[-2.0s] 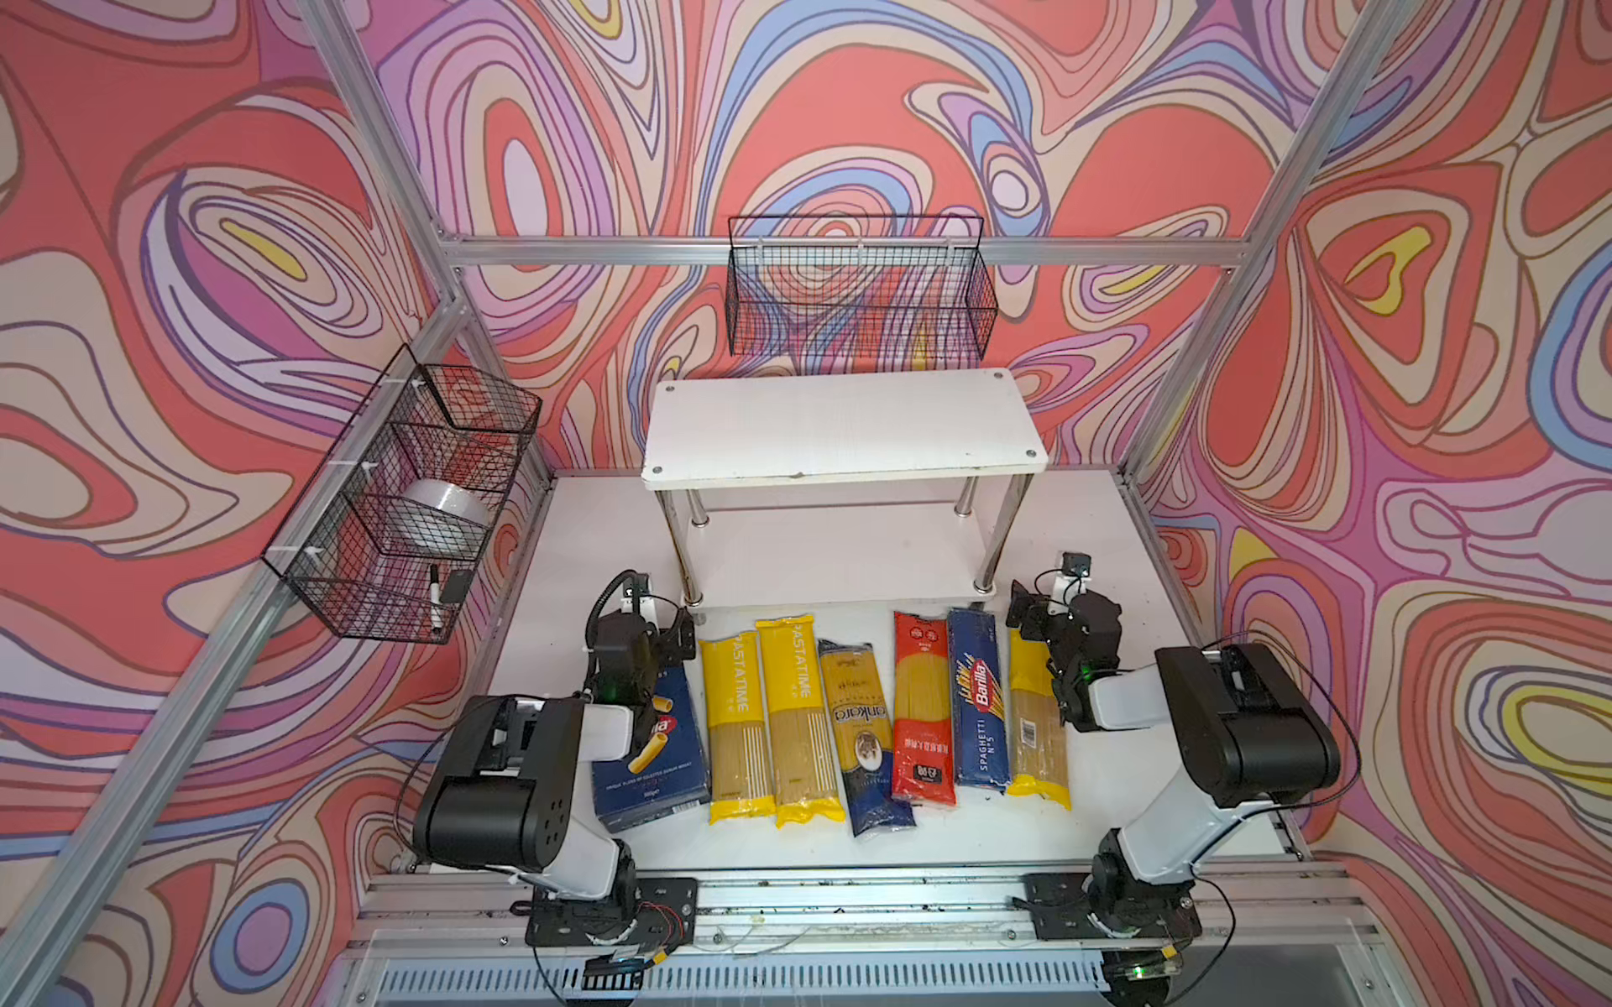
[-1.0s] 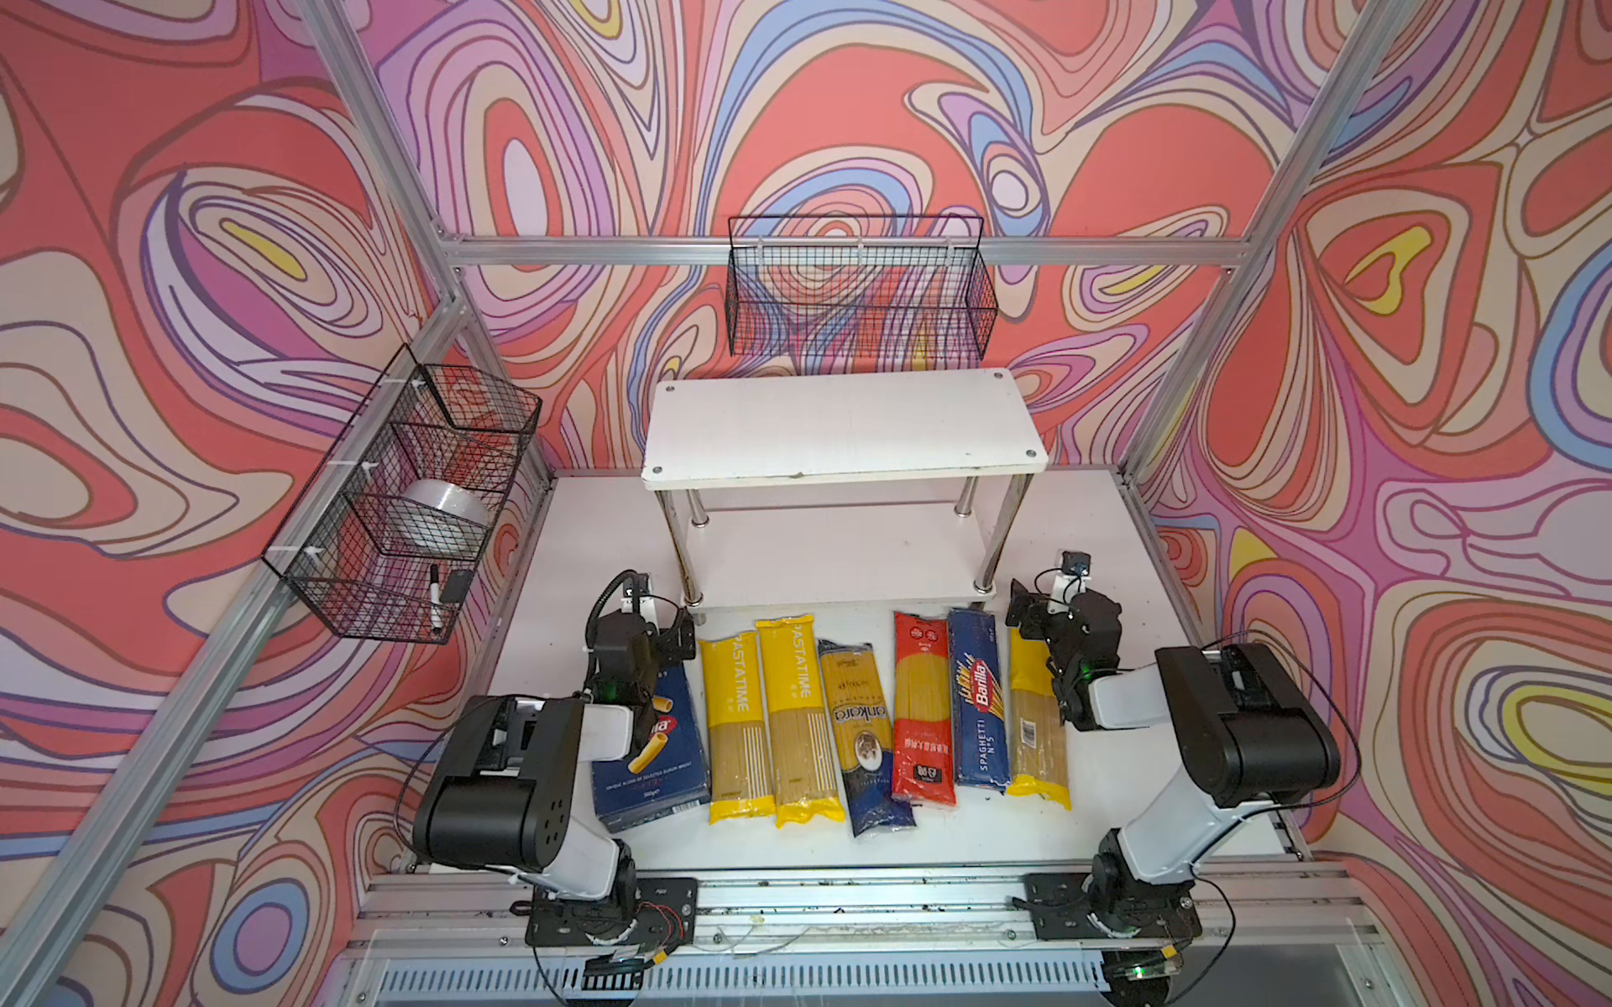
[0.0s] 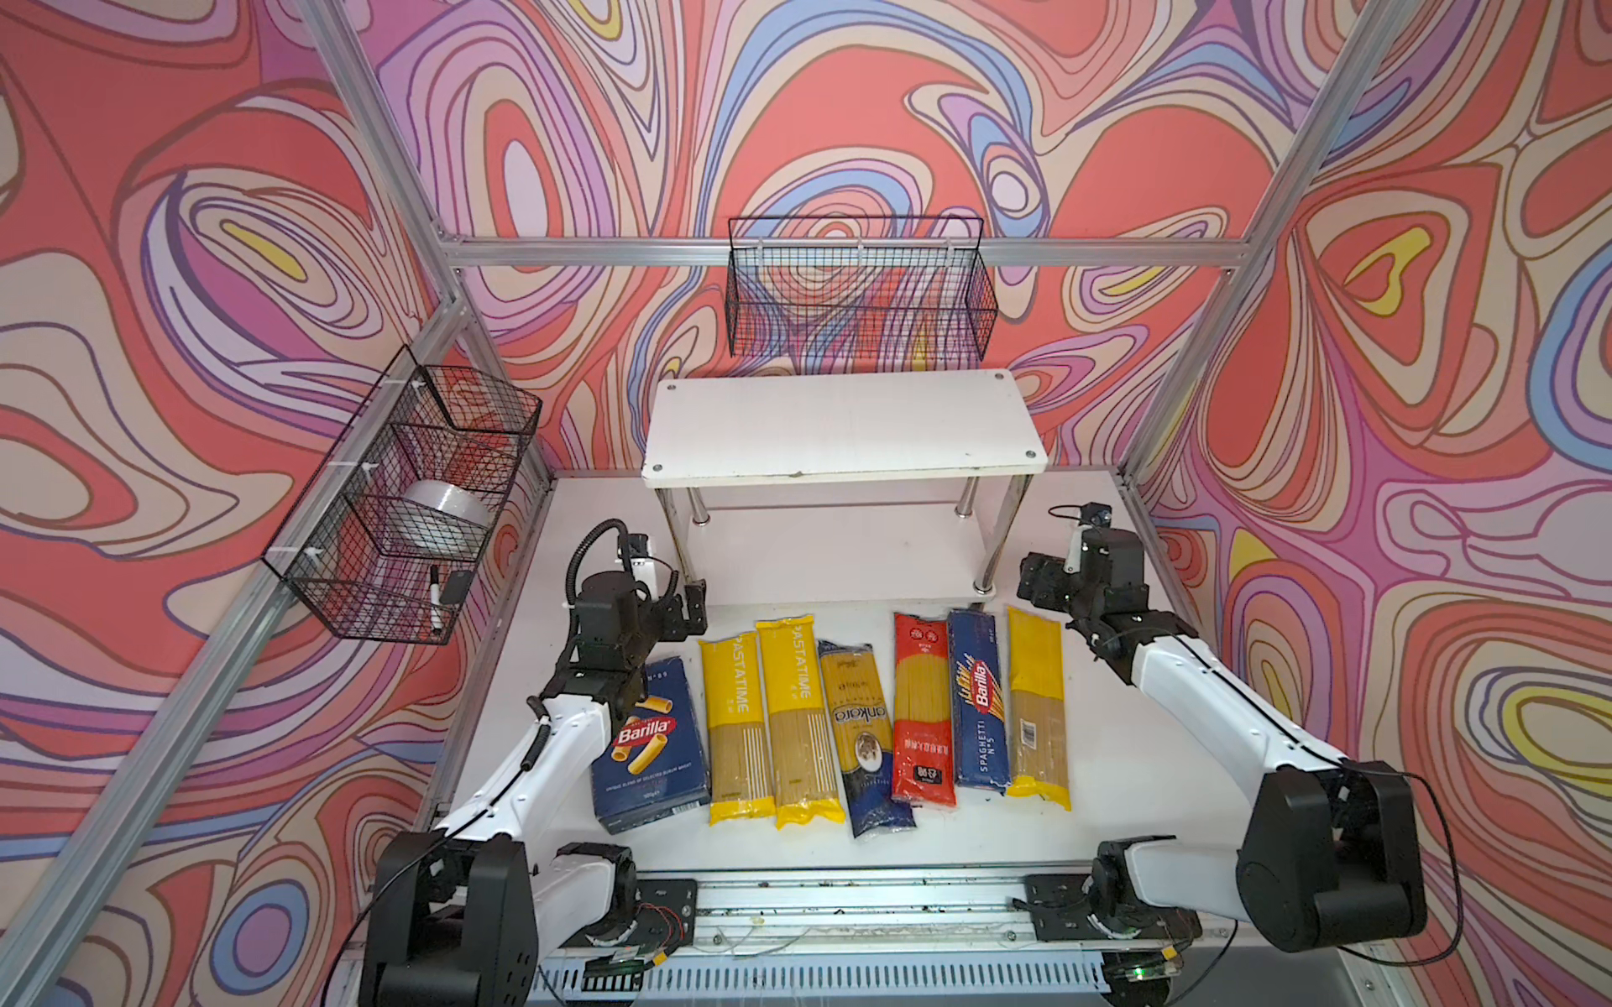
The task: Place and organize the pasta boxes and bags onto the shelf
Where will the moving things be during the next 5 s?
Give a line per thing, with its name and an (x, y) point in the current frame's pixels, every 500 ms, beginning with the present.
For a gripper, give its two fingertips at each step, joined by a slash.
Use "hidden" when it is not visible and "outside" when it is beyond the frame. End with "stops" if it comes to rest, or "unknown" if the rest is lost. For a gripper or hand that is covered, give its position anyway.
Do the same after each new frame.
robot's left gripper: (642, 583)/(705, 584) (663, 645)/(724, 647) (658, 647)/(721, 651) stops
robot's right gripper: (1021, 565)/(1074, 574) (977, 650)/(1030, 654) (968, 682)/(1019, 686) (963, 701)/(1013, 705) (956, 707)/(1003, 712) (954, 715)/(1002, 718) (956, 719)/(1001, 723) (958, 720)/(995, 723) (962, 718)/(990, 721) (967, 716)/(989, 718) (968, 704)/(988, 705)

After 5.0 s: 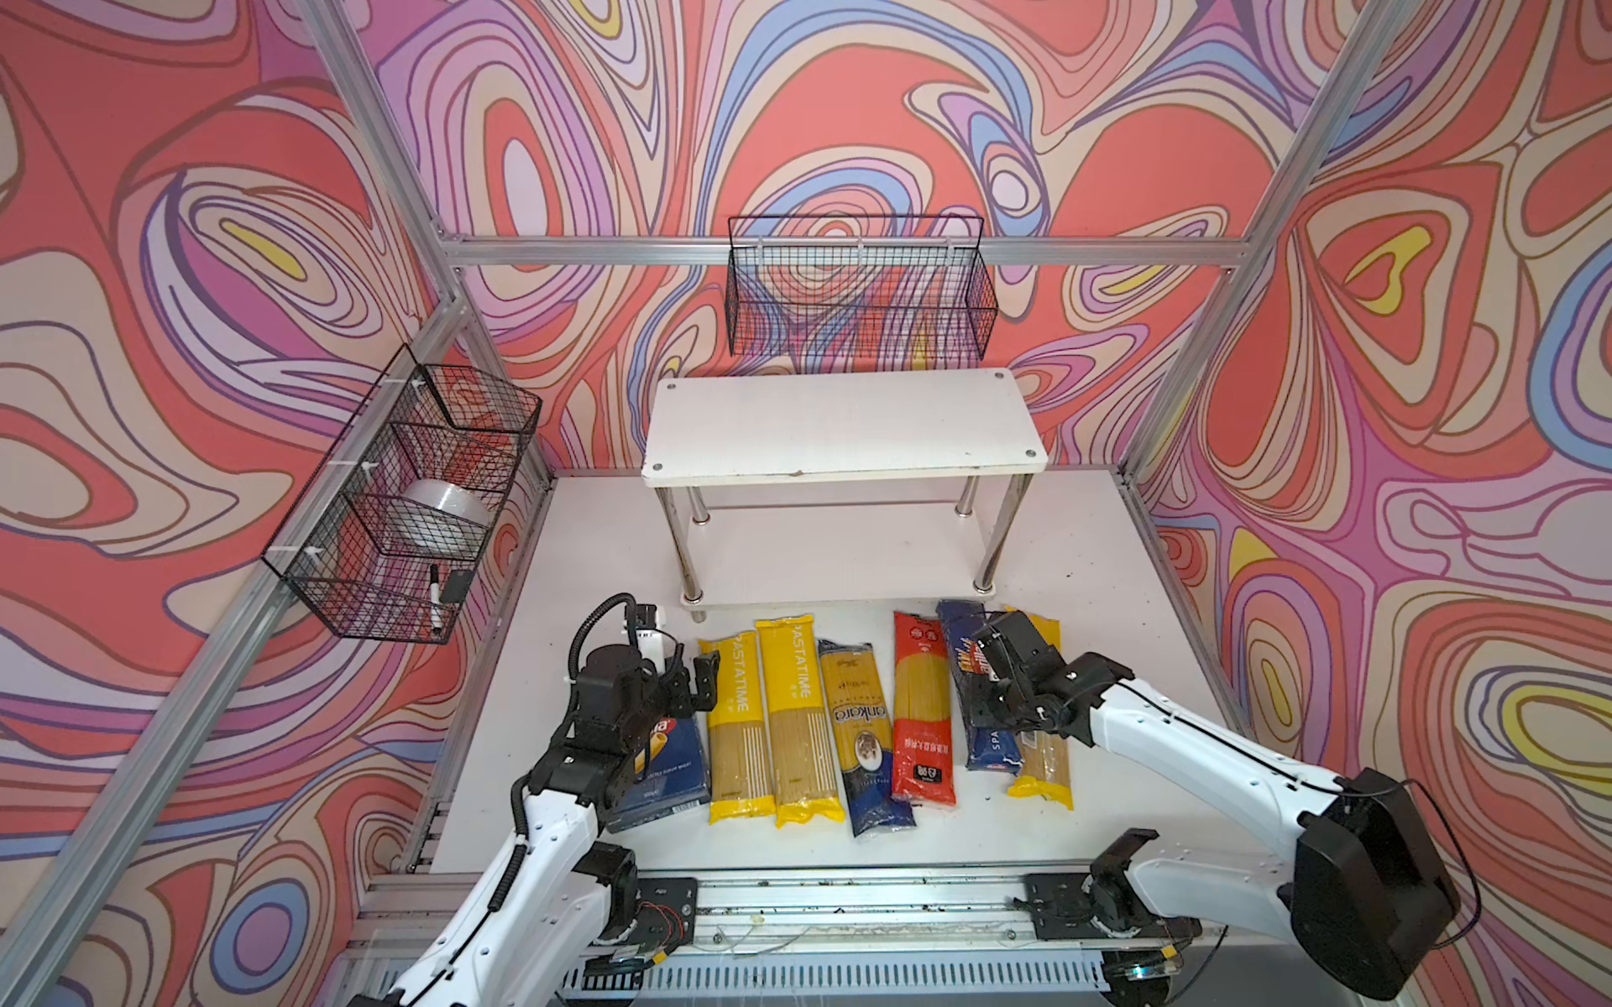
blue Barilla spaghetti box: (977, 685) (985, 670) (982, 642) (994, 620) (1005, 598) (1023, 564) (1007, 514) (1015, 463) (1007, 443) stops
robot's right gripper: (968, 704)/(988, 705) (978, 692)/(996, 692) (977, 667)/(995, 663) (988, 639)/(1007, 633) (998, 635)/(1017, 629) (1019, 596)/(1039, 590) (1000, 542)/(1022, 537) (1010, 492)/(1032, 489) (1002, 470)/(1023, 467) (1004, 457)/(1025, 455) (998, 447)/(1026, 445)

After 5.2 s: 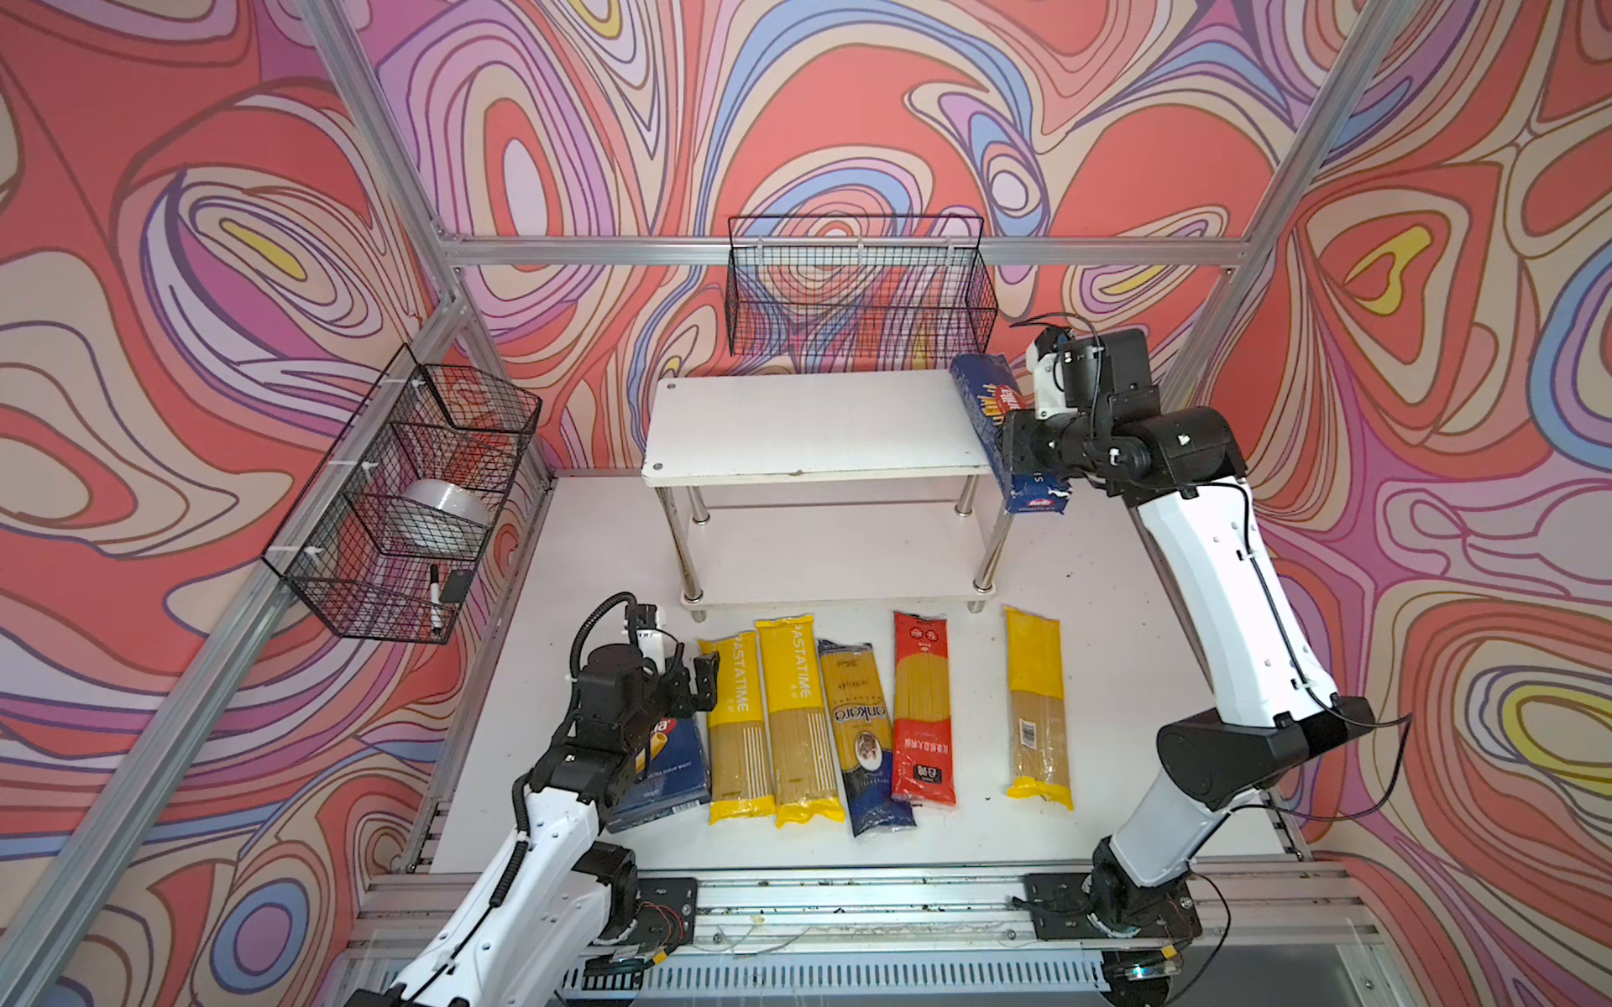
robot's right gripper: (998, 438)/(1029, 436) (997, 432)/(1035, 430) (1014, 422)/(1056, 421) (1068, 488)/(1110, 485) (1030, 532)/(1065, 530) (1011, 514)/(1045, 512) (993, 506)/(1026, 504) (991, 505)/(1025, 502) (990, 508)/(1025, 504) (1025, 560)/(1063, 557) (1030, 644)/(1072, 651)

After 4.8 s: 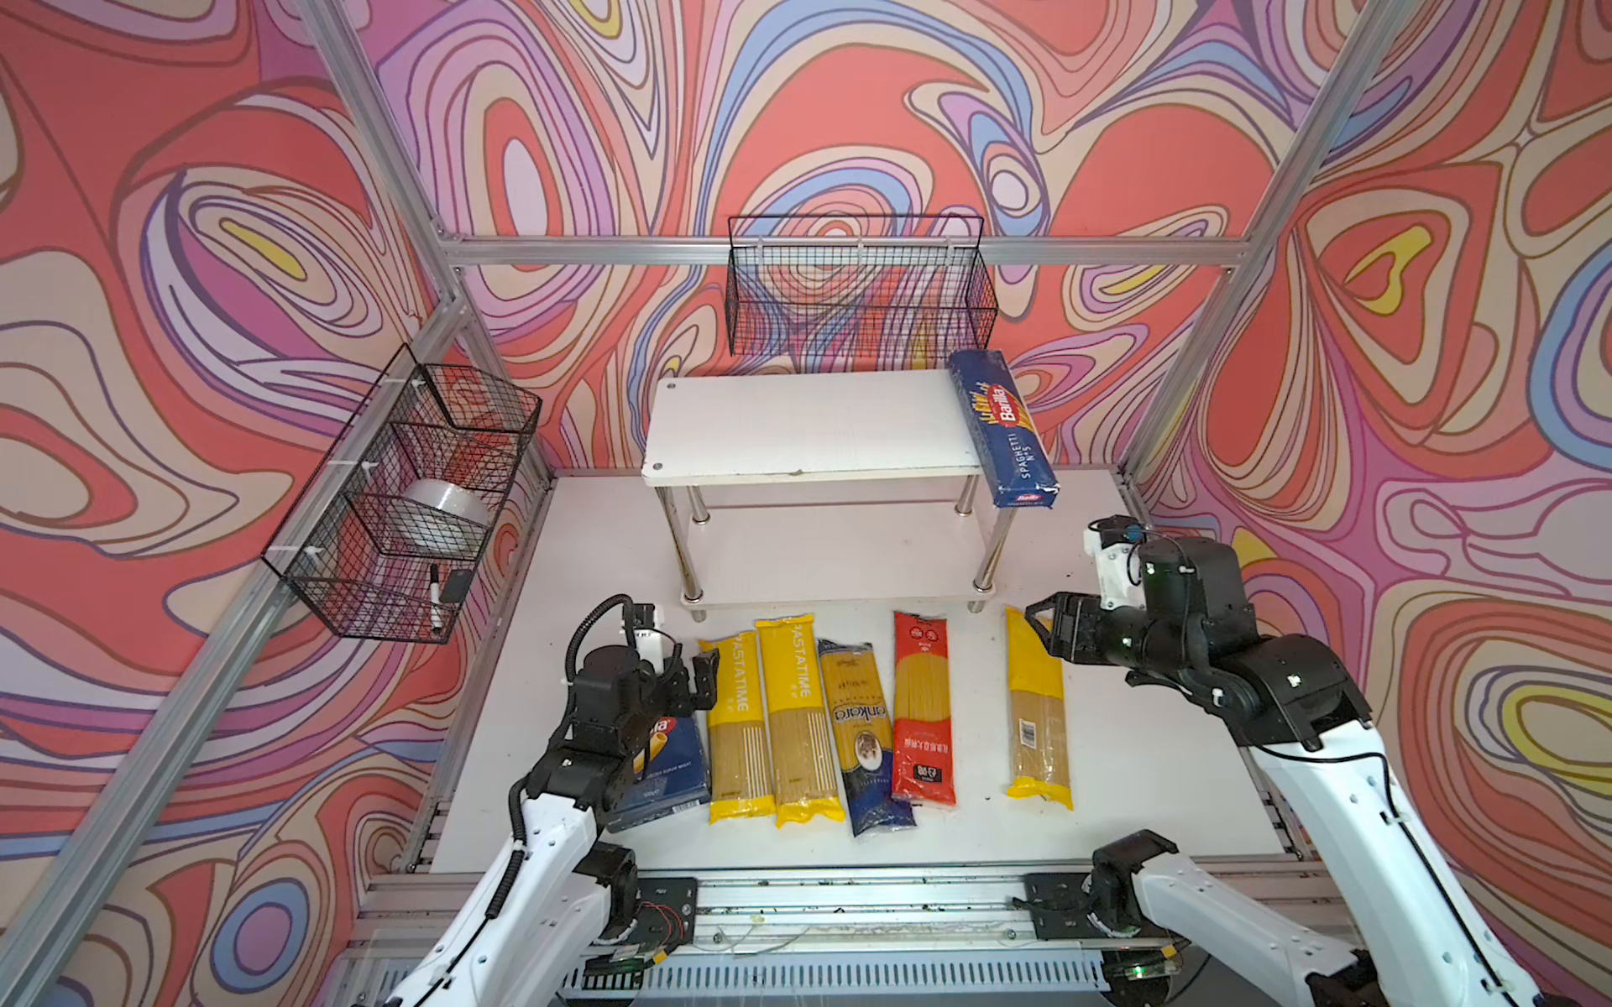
robot's right gripper: (1029, 613)/(1069, 616) (1017, 674)/(1060, 682) (1001, 654)/(1052, 666) (1019, 651)/(1069, 671) (1027, 683)/(1076, 712) (1021, 694)/(1070, 724) (999, 684)/(1044, 713) (995, 686)/(1038, 714) (1008, 676)/(1056, 705) (1006, 696)/(1064, 725) (990, 704)/(1047, 730)

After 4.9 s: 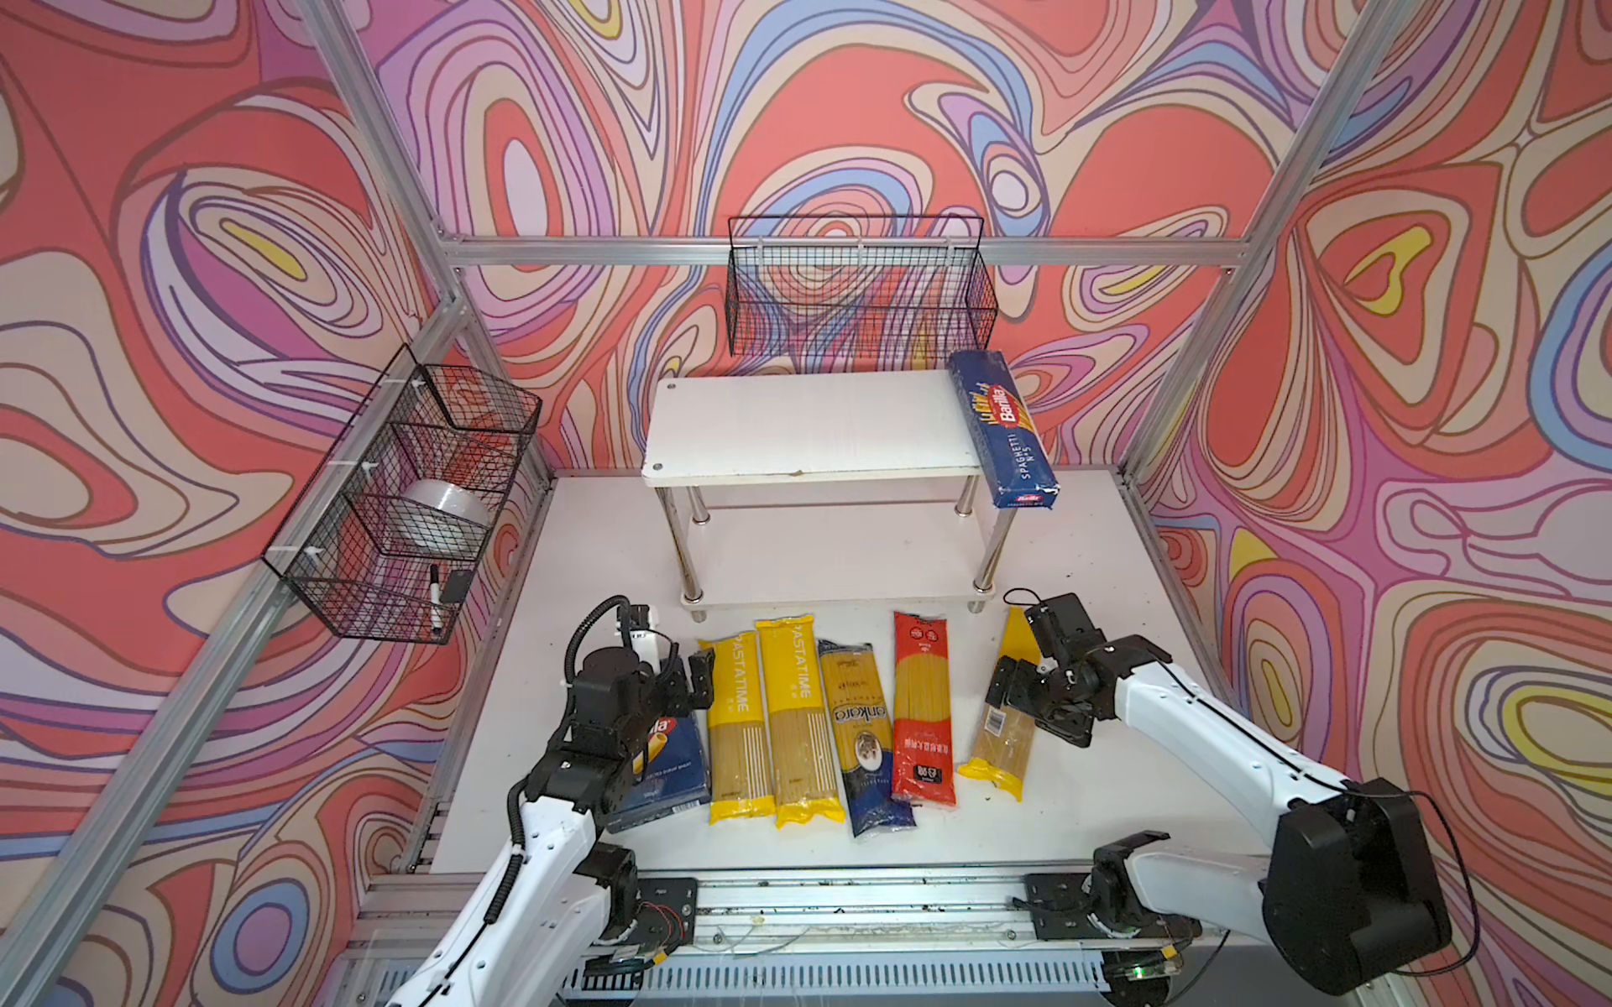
robot's right gripper: (990, 699)/(1047, 725) (988, 707)/(1045, 732) (982, 711)/(1040, 731) (977, 706)/(1034, 723) (987, 708)/(1025, 721) (988, 710)/(1011, 717) (990, 718)/(1006, 724) (999, 728)/(1012, 732) (1000, 709)/(1011, 713) (999, 701)/(1010, 704) (988, 694)/(998, 696)

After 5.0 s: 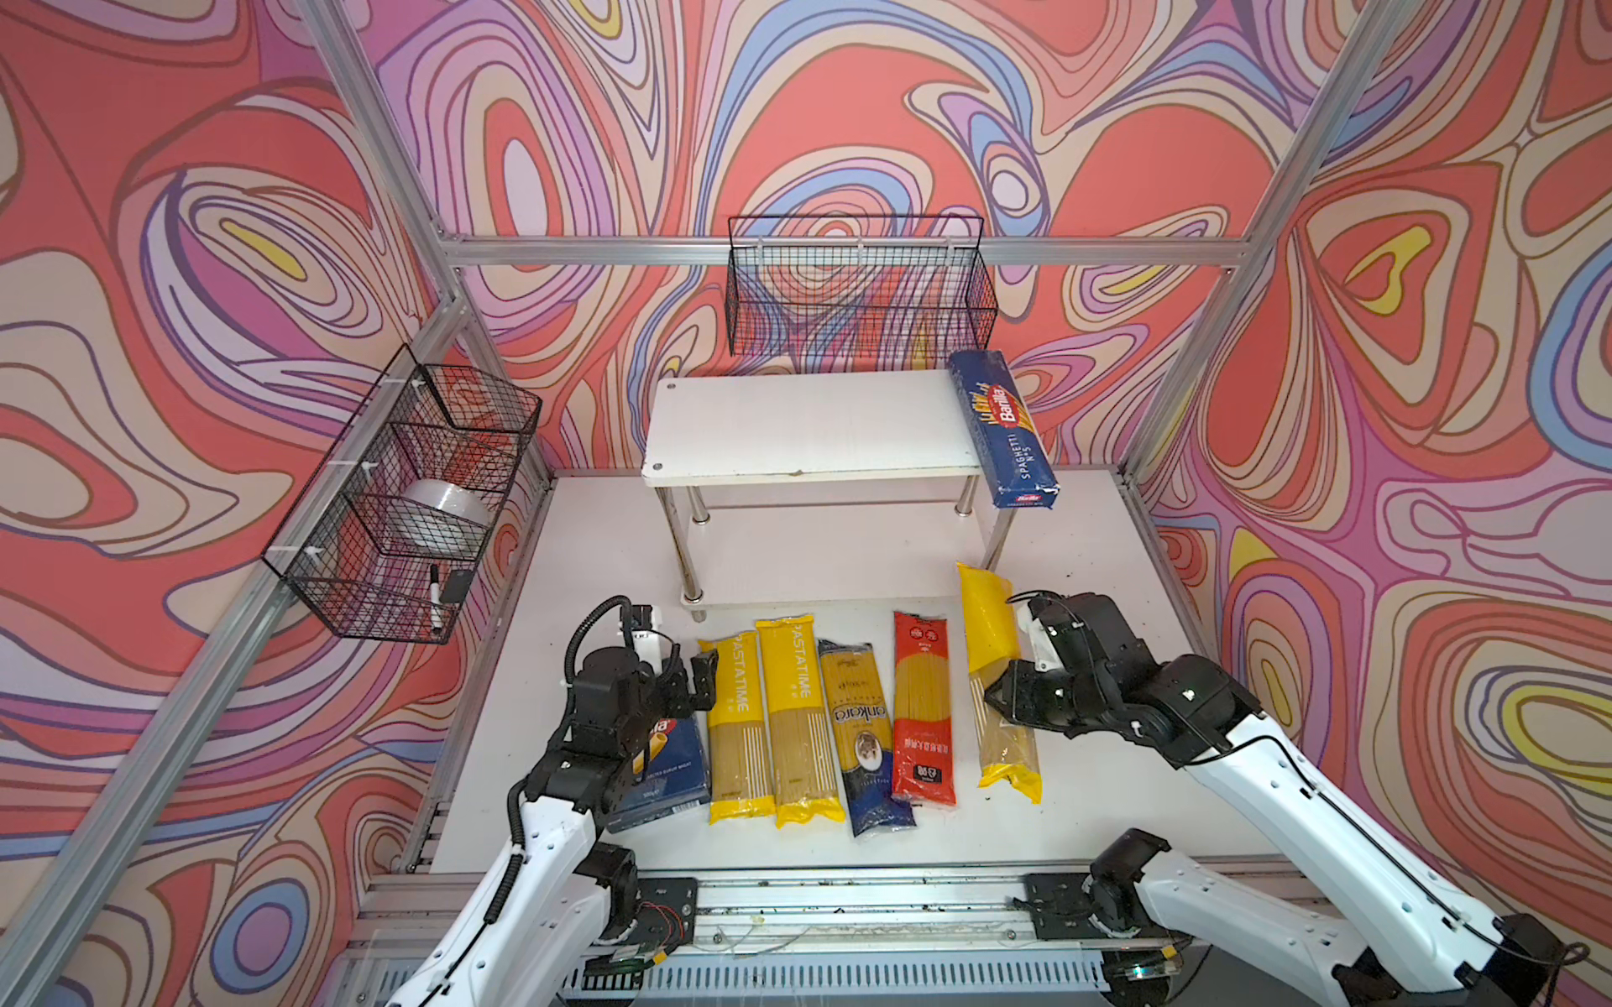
yellow spaghetti bag with barcode: (1000, 682) (962, 657) (929, 644) (925, 633) (929, 604) (929, 570) (935, 525) (939, 481) (935, 458) (929, 444) (931, 433)
robot's right gripper: (988, 694)/(998, 696) (954, 675)/(965, 674) (924, 664)/(935, 662) (922, 653)/(933, 651) (924, 628)/(936, 626) (928, 596)/(941, 594) (926, 548)/(939, 546) (929, 493)/(941, 492) (925, 485)/(937, 483) (931, 467)/(944, 465) (928, 454)/(940, 453)

